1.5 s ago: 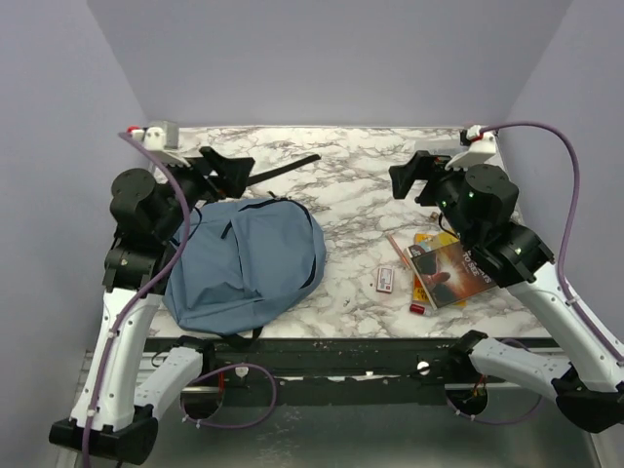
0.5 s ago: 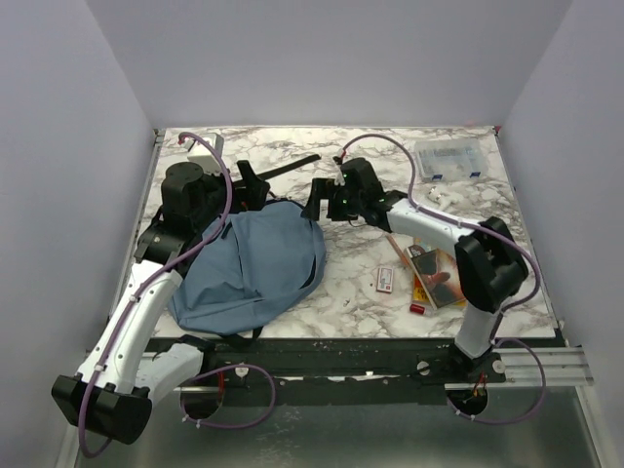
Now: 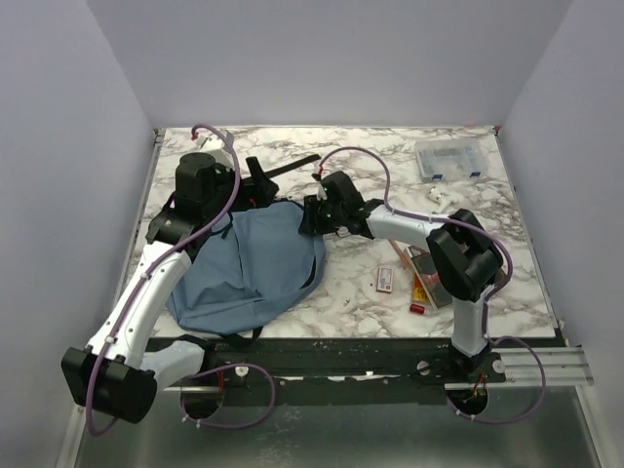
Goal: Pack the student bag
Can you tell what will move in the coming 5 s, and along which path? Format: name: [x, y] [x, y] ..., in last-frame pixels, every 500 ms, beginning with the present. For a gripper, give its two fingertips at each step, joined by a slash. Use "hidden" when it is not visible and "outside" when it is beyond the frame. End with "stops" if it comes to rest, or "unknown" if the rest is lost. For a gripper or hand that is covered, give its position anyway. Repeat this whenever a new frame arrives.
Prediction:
blue backpack: [247, 264] [254, 259] [262, 254] [266, 253] [264, 258] [263, 263] [261, 267] [258, 269] stops
robot's left gripper: [246, 189]/[278, 187] [273, 206]/[294, 199] [250, 198]/[275, 188] [258, 200]/[276, 192] [274, 204]/[293, 193] [274, 208]/[287, 186] [284, 207]/[292, 190] [288, 200]/[288, 200] stops
robot's right gripper: [301, 231]/[312, 229] [312, 225]/[312, 225] [320, 216]/[320, 216] [314, 211]/[314, 211] [316, 223]/[316, 223] [316, 226]/[316, 226] [315, 230]/[315, 230] [309, 232]/[311, 230] [295, 184]/[319, 182] [293, 190]/[306, 193] [292, 199]/[298, 200]

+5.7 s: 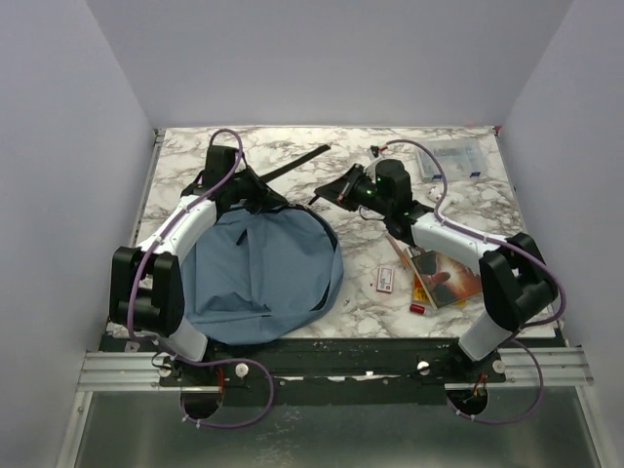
robot's left gripper: [285, 199]/[285, 199] [281, 226]/[297, 209] [258, 212]/[282, 224] [285, 197]/[297, 225] [299, 204]/[305, 230] [307, 212]/[308, 218] [294, 200]/[295, 201] [291, 194]/[291, 195] stops
robot's right gripper: [317, 190]/[317, 190] [309, 198]/[309, 198] [307, 197]/[307, 197] [306, 196]/[306, 196] [306, 197]/[306, 197] [306, 198]/[306, 198] [340, 214]/[340, 214] [339, 222]/[339, 222] [330, 199]/[341, 195] [328, 217]/[334, 214] [332, 217]/[332, 217]

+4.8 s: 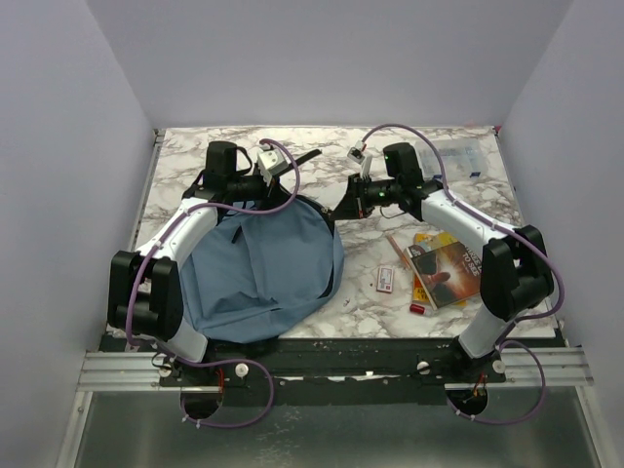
blue backpack: [260, 269] [261, 269] [266, 273] [268, 276] [268, 278] [263, 271] [254, 263] [248, 261] [246, 249] [248, 264] [250, 276]
robot's left gripper: [292, 196]/[292, 197] [292, 195]/[293, 196] [287, 180]/[298, 179] [321, 232]/[329, 216] [321, 229]/[326, 219] [311, 212]/[311, 212] [286, 197]/[286, 197] [281, 192]/[281, 192] [271, 180]/[271, 180] [258, 208]/[265, 194] [303, 237]/[323, 230]
robot's right gripper: [331, 217]/[331, 217] [333, 218]/[333, 218] [335, 221]/[335, 221] [333, 222]/[333, 222] [332, 225]/[332, 225] [334, 237]/[334, 237] [324, 291]/[324, 291] [303, 306]/[303, 306] [286, 303]/[286, 303] [299, 300]/[299, 300] [309, 305]/[309, 305]

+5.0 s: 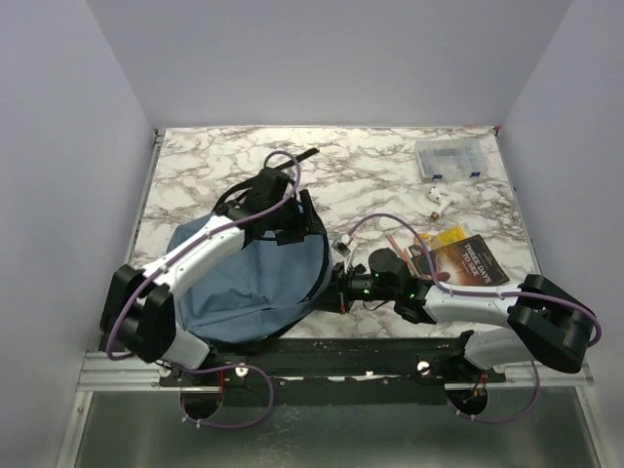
blue backpack: [250, 276] [253, 276] [252, 261] [257, 252] [258, 252] [259, 253] [260, 257] [262, 260] [267, 265] stops
robot's left gripper: [305, 238]/[325, 231] [325, 243]/[326, 243] [301, 201]/[301, 201] [292, 202]/[293, 202] [284, 208]/[284, 208] [286, 214]/[286, 214] [295, 221]/[295, 221] [305, 228]/[305, 228] [316, 238]/[316, 238] [317, 239]/[317, 239] [308, 232]/[310, 232]
robot's right gripper: [309, 305]/[309, 305] [309, 302]/[309, 302] [297, 292]/[297, 292] [290, 302]/[293, 298] [303, 281]/[314, 272] [331, 241]/[344, 241] [456, 209]/[474, 232] [512, 254]/[520, 285] [491, 254]/[495, 278] [491, 257]/[492, 266] [510, 250]/[510, 251]

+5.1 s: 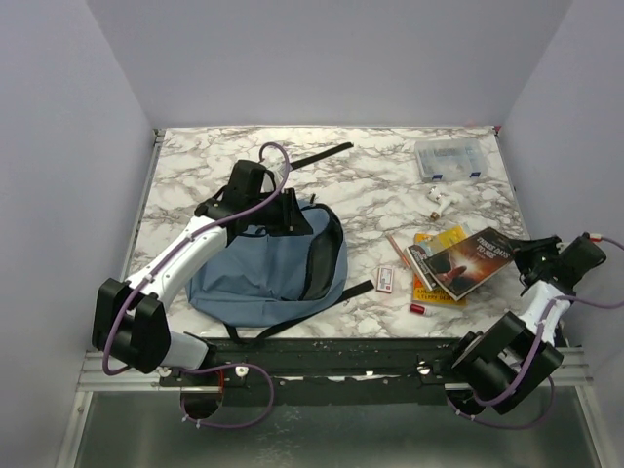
"Three Days to See" book: [472, 262] [427, 209] [360, 192] [349, 194] [339, 196] [331, 207] [334, 224] [337, 229] [339, 227] [389, 195] [418, 196]
robot's left gripper: [306, 232]/[313, 231] [307, 223]/[324, 216] [311, 211]/[321, 198] [323, 199]/[326, 193] [313, 199]/[314, 198] [303, 214]/[304, 214] [303, 230]/[303, 230] [304, 230]/[304, 230] [306, 228]/[306, 228] [306, 241]/[326, 242] [320, 247]/[332, 252]
robot's right gripper: [510, 242]/[510, 243] [456, 173]/[456, 174] [384, 157]/[384, 158] [379, 156]/[378, 157] [358, 183]/[367, 198] [358, 195]/[377, 193] [359, 178]/[376, 175] [348, 189]/[352, 191] [359, 229]/[358, 229] [420, 197]/[421, 197] [427, 205]/[429, 205]

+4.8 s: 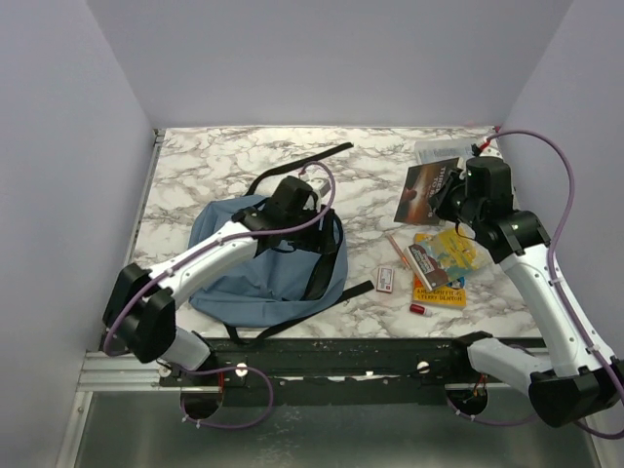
blue backpack: [267, 263] [267, 263] [268, 255] [271, 250] [267, 250] [271, 252] [274, 253] [271, 249] [276, 248] [274, 248] [266, 248]
"Three Days to See" book: [429, 191] [405, 202] [357, 221] [319, 231] [292, 235] [291, 241] [290, 242] [283, 240] [284, 243] hidden hidden
robot's left gripper: [317, 244]/[336, 249] [316, 242]/[316, 242] [295, 216]/[295, 216] [298, 213]/[298, 213] [304, 209]/[304, 209] [299, 217]/[299, 217] [297, 216]/[297, 216] [301, 210]/[301, 210] [297, 218]/[297, 218] [288, 221]/[288, 221] [285, 226]/[285, 226]
robot's right gripper: [432, 200]/[434, 201] [412, 211]/[413, 211] [366, 229]/[366, 230] [321, 242]/[322, 243] [294, 239]/[295, 240] [294, 240]/[306, 251] [304, 247]/[304, 247] [276, 250]/[280, 255] [299, 255]/[301, 257] [292, 249]/[302, 257] [285, 242]/[291, 247]

